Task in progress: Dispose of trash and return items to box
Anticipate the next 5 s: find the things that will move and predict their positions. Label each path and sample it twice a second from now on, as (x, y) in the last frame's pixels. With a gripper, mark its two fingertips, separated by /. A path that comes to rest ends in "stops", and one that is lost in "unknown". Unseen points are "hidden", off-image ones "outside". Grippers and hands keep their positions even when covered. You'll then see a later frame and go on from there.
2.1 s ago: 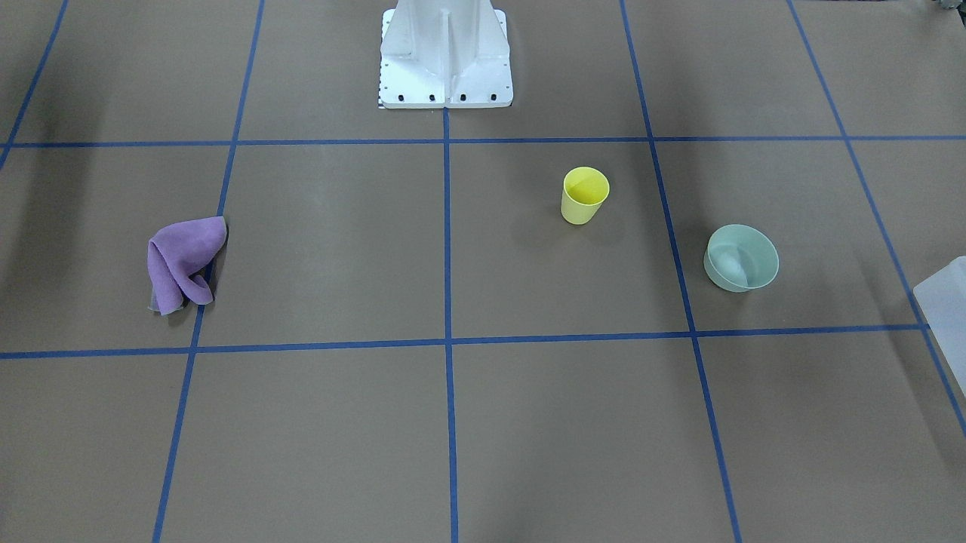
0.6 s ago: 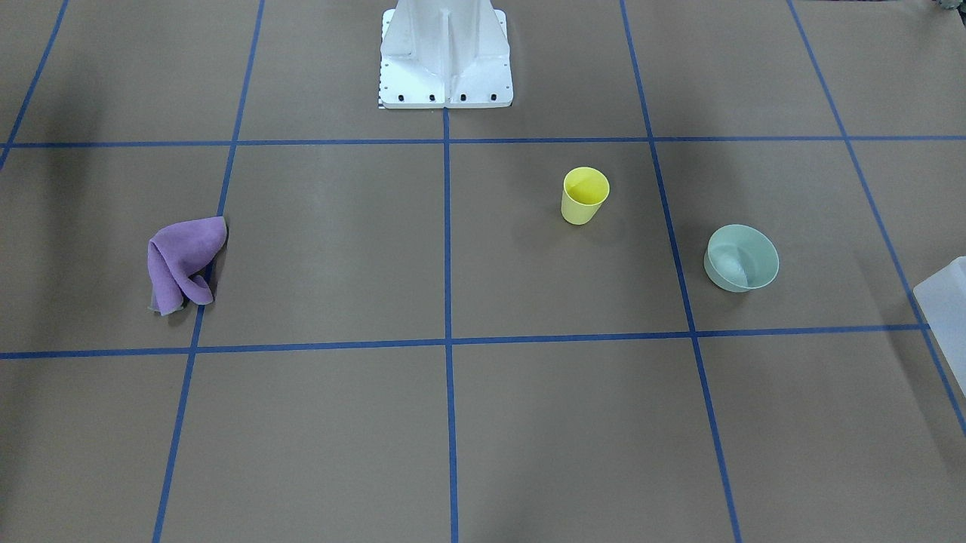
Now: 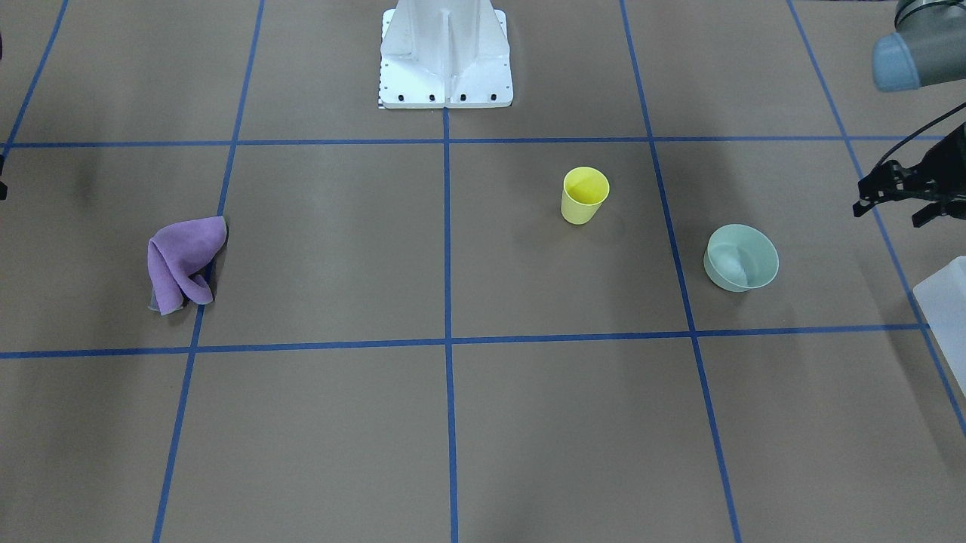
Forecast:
pale green bowl: (741, 258) (738, 257) (735, 257) (732, 256) (839, 259) (940, 261) hidden hidden hidden hidden hidden
left gripper: (3, 198)/(0, 201) (7, 199)/(0, 202) (11, 200)/(0, 203) (15, 200)/(0, 204) (16, 201)/(0, 204) stops
right gripper: (856, 213)/(915, 225) (823, 228)/(866, 237) (791, 244)/(817, 249) (759, 259)/(768, 261) outside outside outside outside outside outside outside

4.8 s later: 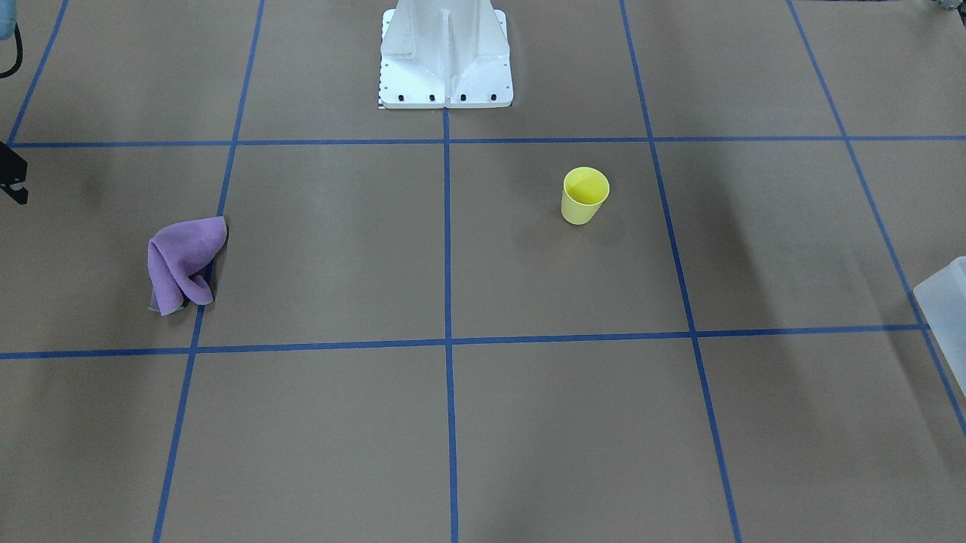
yellow cup: (584, 196) (584, 196) (584, 196) (584, 196) (583, 196) (586, 195) (595, 192) (699, 207) hidden hidden hidden
right gripper: outside (785, 214)/(838, 231) (711, 200)/(757, 215) (625, 184)/(664, 197) (585, 188)/(615, 198) (590, 197)/(609, 203) (611, 196)/(619, 199) (719, 210)/(725, 212) outside outside outside

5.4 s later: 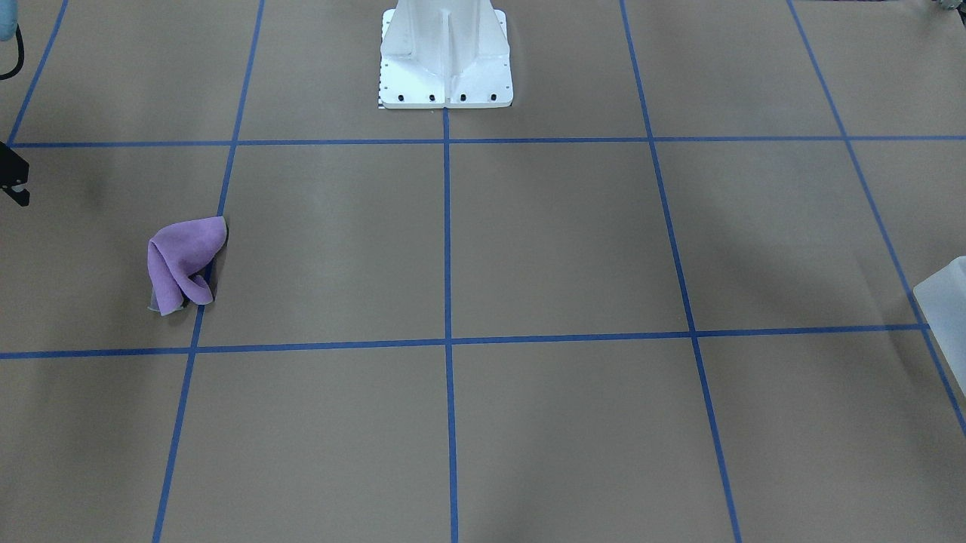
left gripper: (26, 205)/(0, 208) (26, 205)/(0, 208) (27, 205)/(0, 208) (29, 206)/(0, 209) (62, 208)/(20, 211) (116, 211)/(55, 214) (153, 218)/(87, 221) (156, 234)/(113, 236) (159, 251)/(139, 251) (160, 259)/(152, 259) outside

